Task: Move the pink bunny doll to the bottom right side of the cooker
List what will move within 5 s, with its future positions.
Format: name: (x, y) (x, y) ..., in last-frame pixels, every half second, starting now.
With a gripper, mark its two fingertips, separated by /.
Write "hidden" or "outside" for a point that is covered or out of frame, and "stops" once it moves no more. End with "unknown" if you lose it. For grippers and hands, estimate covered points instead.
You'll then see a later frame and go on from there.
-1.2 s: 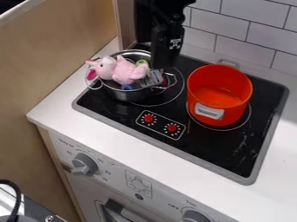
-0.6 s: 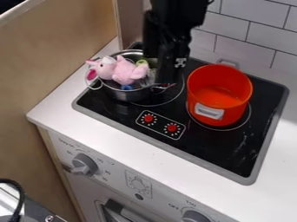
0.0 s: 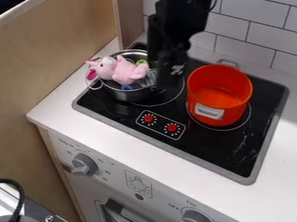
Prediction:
pink bunny doll: (117, 71) (117, 71) (117, 71) (117, 71) (117, 71) (116, 72) (115, 74) (112, 69) (118, 67) (138, 87) (159, 109)
black robot gripper: (165, 89)/(154, 65) (139, 75)/(135, 51) (126, 71)/(128, 49) (118, 75)/(123, 53) (117, 86)/(122, 63) (116, 88)/(120, 68) (117, 81)/(119, 72) (117, 68)/(119, 61) (129, 65)/(128, 59) (155, 86)/(150, 81) (180, 107)/(173, 103)

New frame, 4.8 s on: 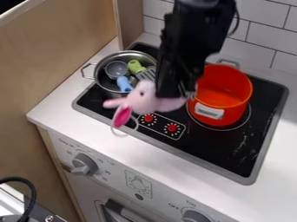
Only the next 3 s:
pink bunny doll: (150, 99) (173, 123) (187, 139) (205, 149) (213, 154) (218, 158) (221, 160)
black robot gripper: (171, 98)/(163, 94) (195, 121)/(187, 117) (208, 137)/(200, 134) (226, 147)/(218, 144) (230, 149)/(219, 131) (229, 145)/(211, 110) (226, 138)/(207, 101)

